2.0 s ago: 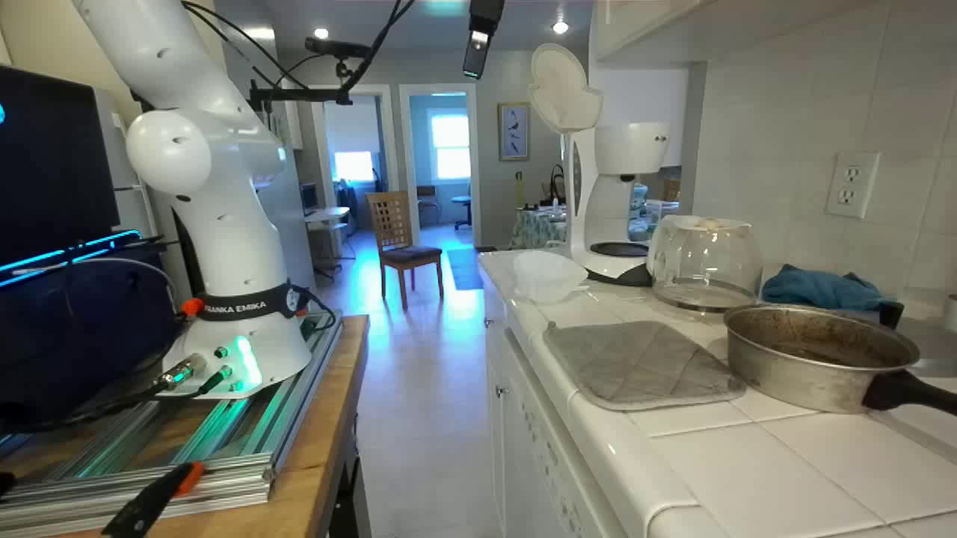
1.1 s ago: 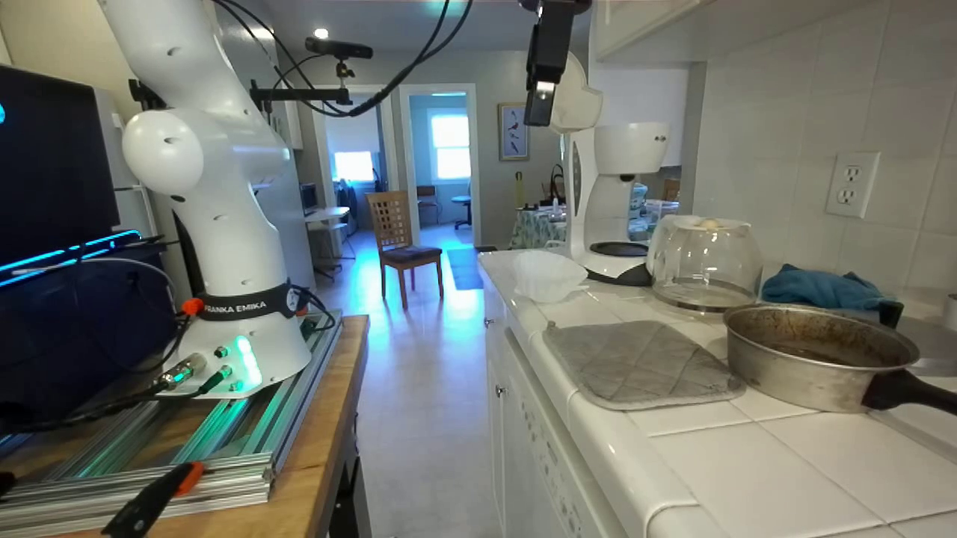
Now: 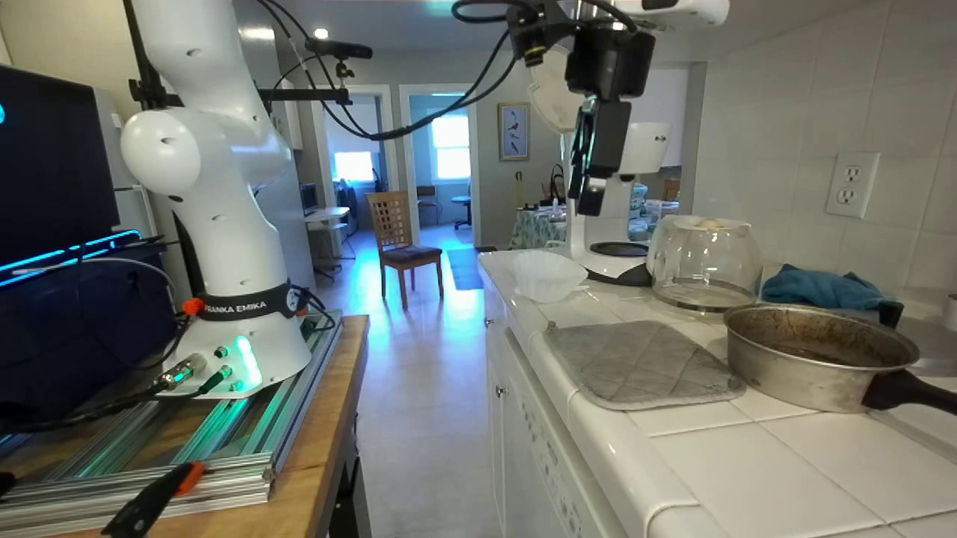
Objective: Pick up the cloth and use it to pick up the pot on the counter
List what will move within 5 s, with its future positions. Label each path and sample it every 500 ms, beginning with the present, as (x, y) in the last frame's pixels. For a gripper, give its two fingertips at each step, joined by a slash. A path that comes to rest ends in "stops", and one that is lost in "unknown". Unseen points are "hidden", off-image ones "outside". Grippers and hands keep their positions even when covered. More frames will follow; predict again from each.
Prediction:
gripper: (586, 212)/(576, 199) (614, 259)/(589, 239) (632, 269)/(604, 249) (666, 308)/(628, 286) (661, 336)/(624, 310) (656, 360)/(620, 330) (654, 363)/(616, 333) (648, 374)/(615, 346) (642, 365)/(629, 354) (635, 359)/(632, 356) (631, 343)/(627, 340)

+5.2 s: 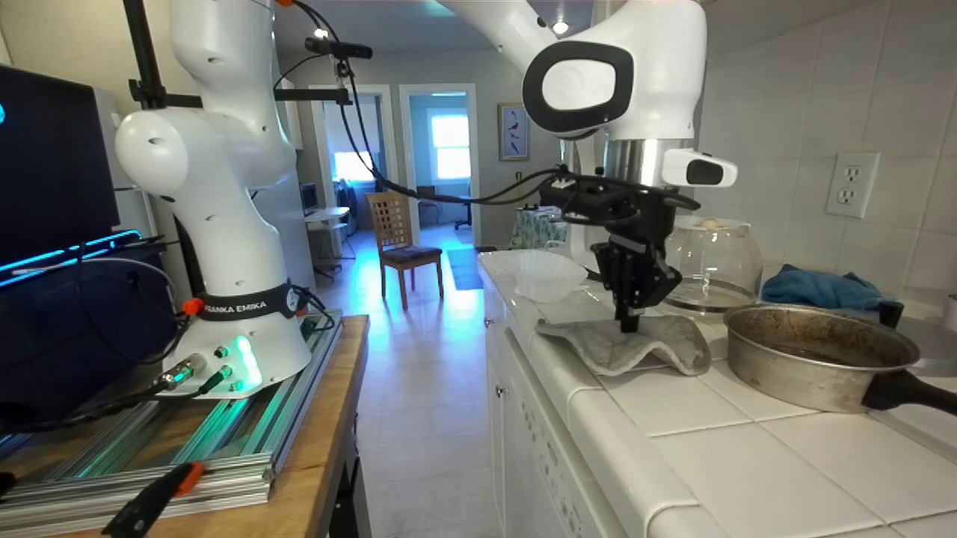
grey quilted cloth: (627, 344) (622, 320) (621, 303) (665, 286) (715, 277) (745, 305) (753, 341) (757, 356) stops
gripper: (627, 332)/(623, 329) (623, 311)/(619, 309) (622, 291)/(617, 289) (663, 268)/(658, 268) (709, 260)/(703, 259) (745, 288)/(738, 287) (783, 296)/(763, 293) (824, 290)/(756, 281) (765, 293)/(704, 269) (729, 295)/(686, 266) (766, 301)/(696, 284)

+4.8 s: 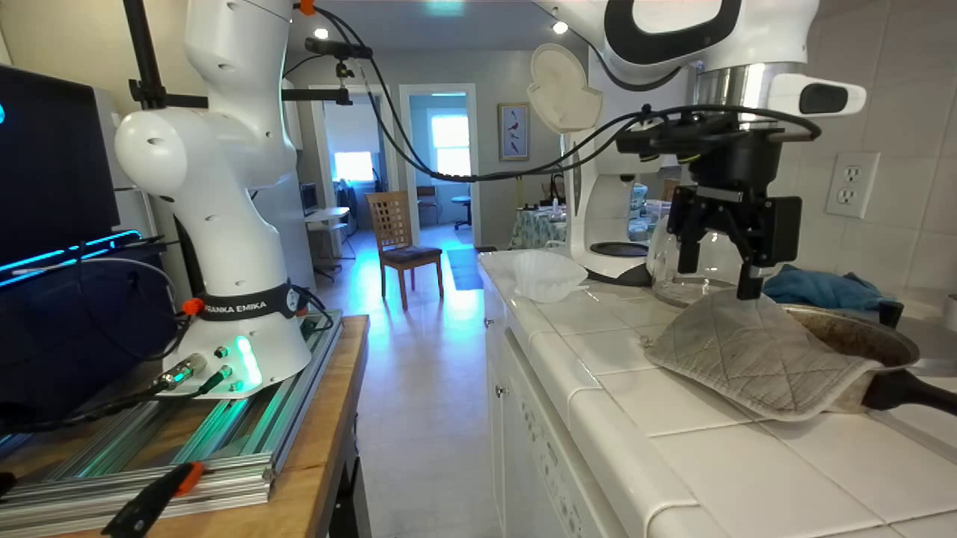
grey quilted cloth: (757, 356) (757, 356) (757, 356) (757, 356) (757, 356) (761, 358) (771, 362) (781, 366) (783, 366) (799, 330) (787, 290)
metal pot with black handle: (824, 357) (824, 357) (824, 357) (824, 357) (824, 357) (832, 359) (850, 364) (868, 369) (870, 373) (879, 335) (867, 293)
gripper: (745, 298)/(689, 275) (811, 306)/(719, 297) (854, 307)/(747, 314) (806, 309)/(709, 309) (806, 313)/(706, 313) (803, 329)/(708, 328) (799, 352)/(722, 349) (780, 360)/(751, 359) (774, 361)/(760, 360) (784, 335)/(770, 335) (777, 279)/(762, 281)

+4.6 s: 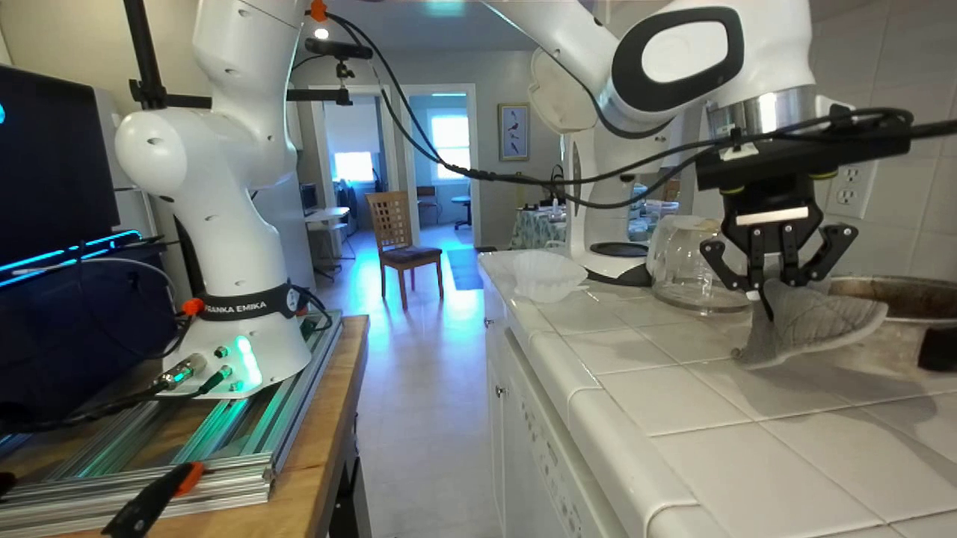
grey quilted cloth: (803, 321) (783, 282) (763, 244) (750, 225) (738, 207) (727, 194) (718, 194) (709, 194) (704, 202) (700, 208) (697, 208)
metal pot with black handle: (881, 326) (864, 285) (846, 244) (828, 222) (809, 201) (792, 187) (776, 186) (760, 185) (753, 195) (748, 202) (743, 202)
gripper: (786, 321)/(772, 322) (772, 273)/(757, 275) (749, 250)/(735, 253) (736, 227)/(723, 230) (727, 211)/(714, 213) (715, 197)/(704, 200) (696, 191)/(686, 193) (693, 191)/(684, 193) (688, 200)/(680, 201) stops

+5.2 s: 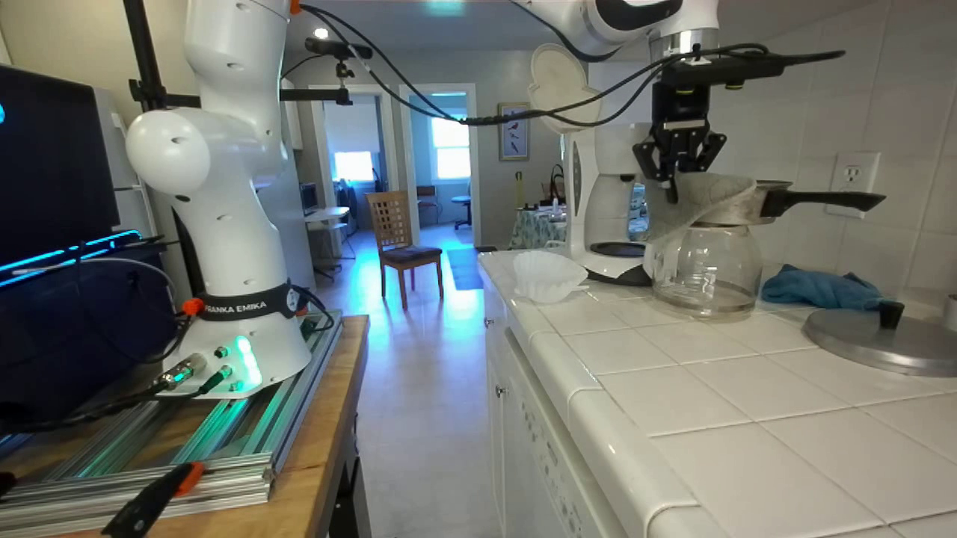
grey quilted cloth: (695, 208) (694, 208) (692, 208) (691, 208) (691, 208) (689, 209) (688, 211) (691, 214) (694, 214) (694, 219) (684, 245)
metal pot with black handle: (742, 202) (741, 202) (740, 202) (739, 202) (739, 202) (739, 201) (740, 200) (750, 202) (762, 201) (769, 214) (759, 266)
gripper: (682, 203)/(674, 203) (680, 203)/(672, 203) (679, 203)/(671, 204) (678, 203)/(670, 204) (677, 203)/(669, 204) (677, 203)/(669, 204) (679, 205)/(670, 206) (692, 210)/(682, 212) (694, 209)/(684, 211) (695, 216)/(684, 218) (680, 249)/(669, 249)

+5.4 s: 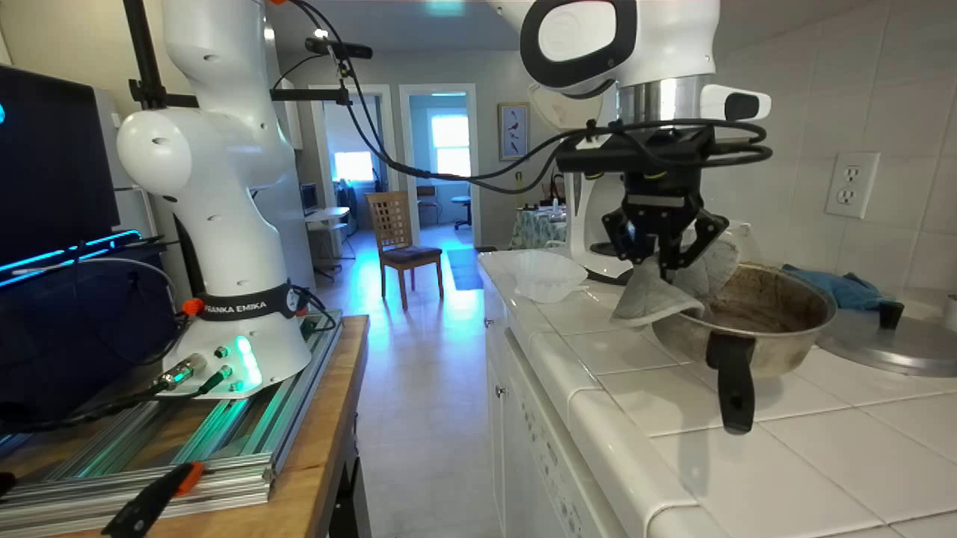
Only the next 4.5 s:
grey quilted cloth: (674, 281) (691, 322) (712, 341) (727, 353) (740, 363) stops
metal pot with black handle: (743, 324) (763, 375) (792, 395) (805, 406) (815, 415) (815, 415) (817, 416) (830, 417) stops
gripper: (663, 296)/(652, 294) (675, 336)/(664, 332) (697, 352)/(686, 348) (733, 355)/(702, 345) (782, 335)/(701, 319) (774, 332)/(689, 313) (744, 344)/(701, 332) (732, 340)/(723, 338) (736, 340)/(725, 337) (741, 340)/(723, 336)

